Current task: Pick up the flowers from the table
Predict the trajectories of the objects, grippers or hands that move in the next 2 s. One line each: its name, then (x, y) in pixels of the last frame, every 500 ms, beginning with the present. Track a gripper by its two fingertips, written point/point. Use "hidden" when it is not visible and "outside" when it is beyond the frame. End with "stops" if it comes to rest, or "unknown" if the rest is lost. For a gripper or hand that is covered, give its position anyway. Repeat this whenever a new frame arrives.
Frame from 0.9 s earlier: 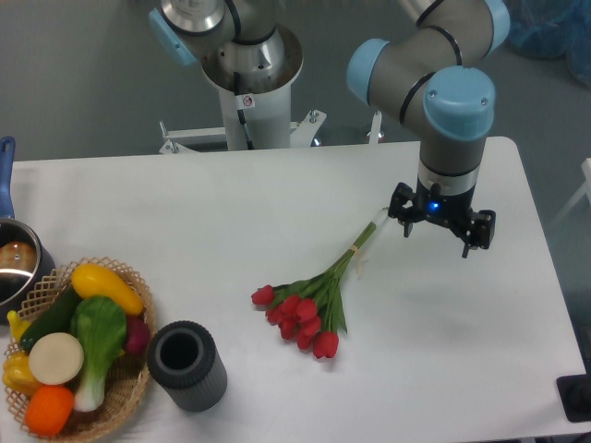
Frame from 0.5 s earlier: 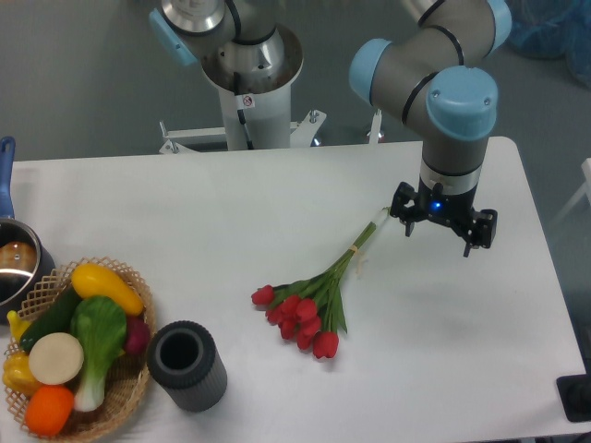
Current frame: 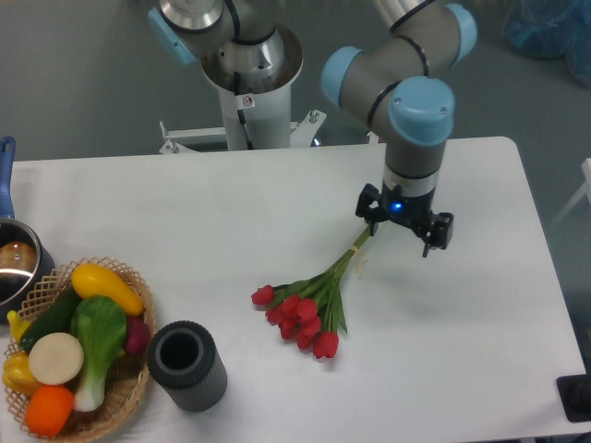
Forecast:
gripper: (424, 249)/(376, 231) (381, 269)/(338, 246) (360, 284)/(319, 259) (343, 297)/(308, 276) (328, 286)/(328, 286)

